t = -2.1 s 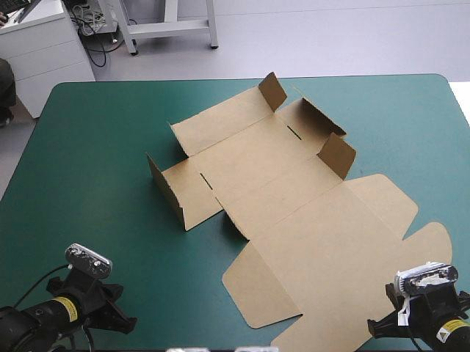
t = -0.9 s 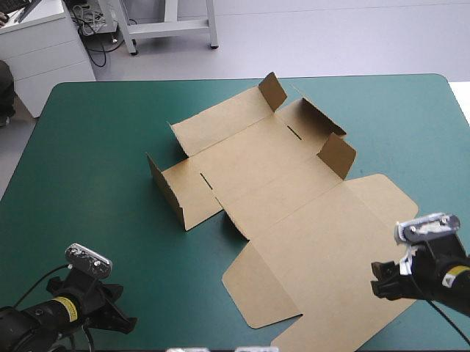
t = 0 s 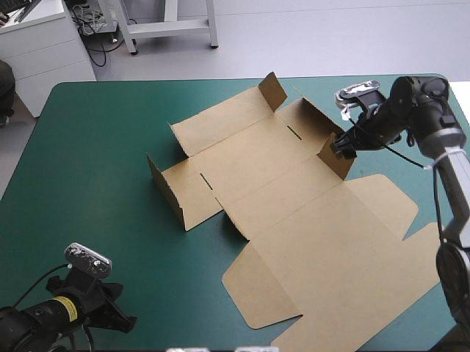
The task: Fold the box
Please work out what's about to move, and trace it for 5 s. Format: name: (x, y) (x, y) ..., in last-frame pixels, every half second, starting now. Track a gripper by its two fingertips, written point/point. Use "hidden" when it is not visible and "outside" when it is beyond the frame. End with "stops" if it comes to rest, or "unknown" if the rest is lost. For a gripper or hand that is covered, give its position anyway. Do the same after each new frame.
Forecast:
brown cardboard box: (303, 217) (303, 217) (303, 217) (304, 216) (292, 197) (274, 202) (257, 209) (249, 221) (248, 228) (248, 234) (248, 234)
left gripper: (109, 293)/(113, 295) (108, 290)/(112, 293) (108, 290)/(112, 292) (108, 290)/(112, 292) (108, 290)/(112, 292) (104, 278)/(109, 281) (97, 257)/(102, 260) (96, 255)/(100, 258) stops
right gripper: (333, 152)/(346, 143) (326, 158)/(344, 148) (326, 159)/(342, 150) (331, 157)/(337, 154) (315, 132)/(319, 129) (278, 126)/(280, 122) (250, 132)/(252, 127) (234, 144)/(234, 139) (245, 145)/(246, 140) (271, 138)/(273, 131) (345, 106)/(349, 99)

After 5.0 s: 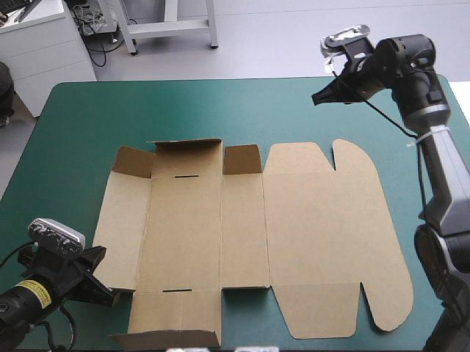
left gripper: (95, 253)/(99, 256) (99, 238)/(103, 241) (103, 223)/(107, 226) (122, 199)/(126, 202) (136, 183)/(138, 186) (88, 169)/(88, 173) (84, 177)/(76, 183) (98, 206)/(73, 221) (112, 234)/(89, 247) (126, 236)/(110, 246) (128, 246)/(123, 250)
right gripper: (344, 102)/(348, 95) (367, 177)/(372, 171) (391, 252)/(395, 247) (399, 283)/(403, 278) (398, 289)/(402, 285) stops

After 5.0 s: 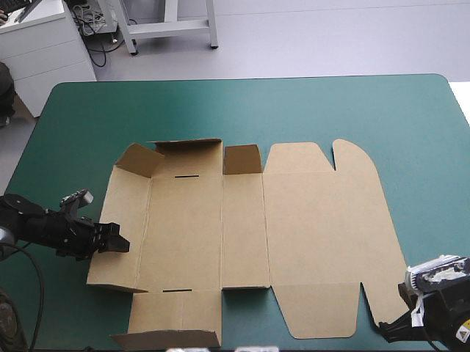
brown cardboard box: (248, 233) (249, 233) (251, 233) (260, 219) (272, 207) (270, 231) (283, 237) (277, 245) (269, 248) stops
left gripper: (128, 246)/(123, 250) (127, 248)/(124, 250) (129, 245)/(126, 248) (138, 200)/(135, 202) (169, 148)/(166, 148) (217, 142)/(215, 139) (234, 153)/(233, 149) (237, 161)/(236, 158) stops
right gripper: (399, 289)/(403, 285) (399, 289)/(403, 285) (399, 289)/(403, 285) (403, 288)/(408, 284) (413, 284)/(417, 280) (429, 278)/(433, 274) (429, 278)/(433, 273) (429, 277)/(433, 273) (429, 277)/(433, 272) (428, 276)/(433, 272) (410, 241)/(412, 234)

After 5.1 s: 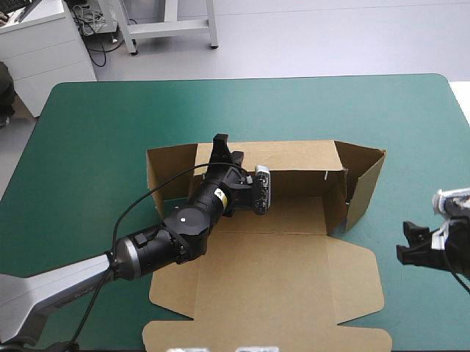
brown cardboard box: (269, 246) (269, 246) (269, 246) (267, 246) (265, 247) (264, 247) (264, 247) (265, 247) (267, 249) (277, 251) (296, 243)
left gripper: (236, 162)/(236, 158) (236, 162)/(236, 158) (236, 161)/(236, 158) (236, 161)/(235, 158) (236, 161)/(235, 158) (236, 161)/(235, 158) (236, 161)/(235, 158) (237, 162)/(236, 158) (241, 166)/(242, 160) (254, 179)/(263, 158) (248, 174)/(256, 140)
right gripper: (404, 230)/(406, 223) (376, 127)/(378, 120) (352, 141)/(354, 135) (353, 159)/(357, 153) (353, 168)/(355, 161) (345, 195)/(349, 189) (334, 206)/(348, 197) (321, 196)/(345, 187) (326, 191)/(344, 185) (337, 184)/(346, 181) (352, 179)/(361, 176)

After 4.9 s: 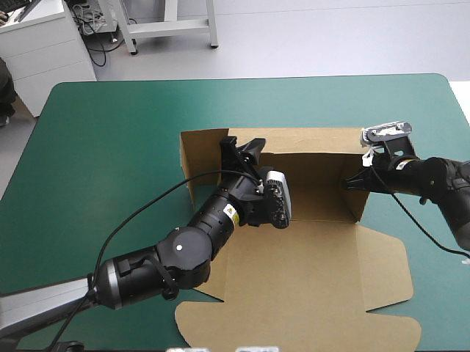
brown cardboard box: (296, 243) (296, 243) (292, 240) (288, 238) (286, 236) (294, 236) (302, 236) (299, 230) (297, 227) (299, 226) (304, 224)
left gripper: (250, 174)/(264, 140) (237, 177)/(226, 140) (182, 184)/(177, 161) (127, 192)/(127, 183) (82, 198)/(87, 200) (81, 198)/(87, 200) (81, 197)/(86, 199) (81, 194)/(86, 196) (81, 193)/(86, 195) (79, 193)/(84, 195) (75, 192)/(80, 195)
right gripper: (352, 179)/(361, 176) (352, 179)/(361, 176) (353, 175)/(361, 172) (354, 171)/(362, 168) (353, 167)/(362, 164) (346, 162)/(355, 159) (339, 158)/(349, 155) (333, 145)/(347, 141) (327, 146)/(346, 141) (327, 151)/(349, 144) (333, 145)/(348, 140)

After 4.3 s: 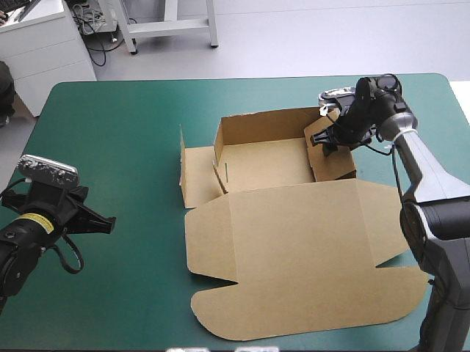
brown cardboard box: (297, 227) (302, 225) (306, 222) (311, 219) (316, 213) (321, 210) (322, 210) (316, 207) (303, 198) (293, 190) (288, 182)
left gripper: (81, 193)/(86, 195) (77, 193)/(82, 195) (73, 192)/(78, 195) (78, 196)/(83, 199) (116, 216)/(120, 219) (160, 218)/(163, 222) (192, 198)/(194, 203) (199, 181)/(200, 186) (199, 169)/(202, 177) (197, 153)/(200, 163) (201, 140)/(200, 146)
right gripper: (325, 153)/(350, 146) (331, 147)/(349, 141) (336, 142)/(348, 137) (345, 136)/(353, 133) (369, 133)/(376, 129) (382, 131)/(390, 128) (383, 131)/(390, 128) (375, 126)/(382, 123) (360, 117)/(367, 114) (352, 112)/(359, 109) (351, 109)/(358, 107)

